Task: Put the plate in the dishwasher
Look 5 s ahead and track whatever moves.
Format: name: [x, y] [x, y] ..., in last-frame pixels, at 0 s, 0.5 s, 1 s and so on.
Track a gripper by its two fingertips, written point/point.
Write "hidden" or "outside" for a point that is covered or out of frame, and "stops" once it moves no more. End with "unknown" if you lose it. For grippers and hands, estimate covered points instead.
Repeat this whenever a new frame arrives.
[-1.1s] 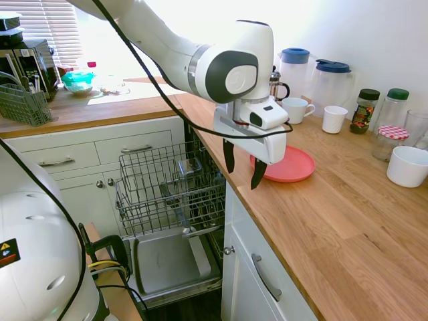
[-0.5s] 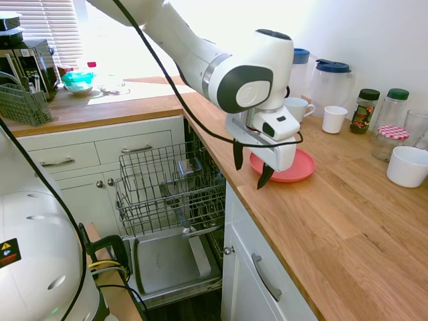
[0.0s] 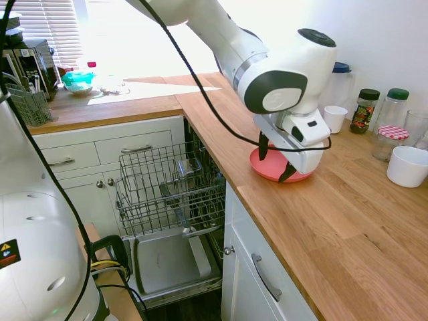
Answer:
red plate: [282, 163] [282, 163] [282, 163] [280, 162] [277, 160] [275, 156] [257, 113] [222, 89] [193, 113] [170, 137] [160, 158]
gripper: [284, 181]/[266, 160] [299, 185]/[283, 163] [301, 187]/[285, 165] [299, 185]/[288, 168] [296, 181]/[292, 175] [298, 172]/[298, 172] [297, 113]/[297, 113] [248, 65]/[248, 65] [208, 74]/[208, 74] [167, 113]/[167, 113] [159, 141]/[159, 141]

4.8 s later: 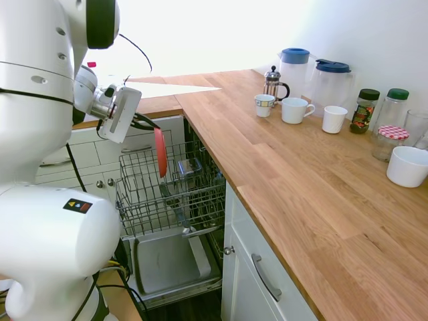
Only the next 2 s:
red plate: [160, 152] [158, 166] [155, 173] [152, 171] [152, 175]
gripper: [159, 129]/[159, 129] [153, 151]/[153, 151] [148, 155]/[148, 155] [148, 142]/[148, 142] [152, 131]/[145, 137]

